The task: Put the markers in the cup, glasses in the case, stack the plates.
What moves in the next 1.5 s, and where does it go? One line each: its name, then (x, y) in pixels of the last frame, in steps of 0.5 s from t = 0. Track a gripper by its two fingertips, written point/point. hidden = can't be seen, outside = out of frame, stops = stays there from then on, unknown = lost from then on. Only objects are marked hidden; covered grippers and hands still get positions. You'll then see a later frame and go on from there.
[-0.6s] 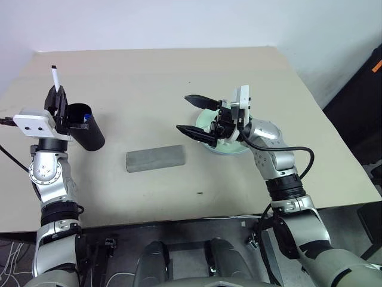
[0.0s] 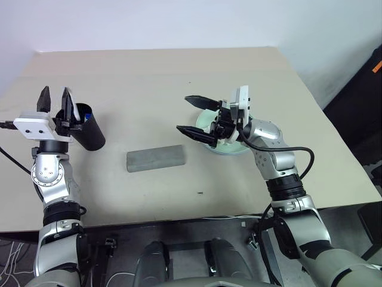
left gripper: (47, 86)/(66, 87) (37, 89)/(76, 93) (42, 110)/(81, 117) (56, 143)/(89, 150)
right gripper: (184, 97)/(176, 126) (185, 98)/(176, 127) (189, 102)/(181, 130) (199, 114)/(194, 141)

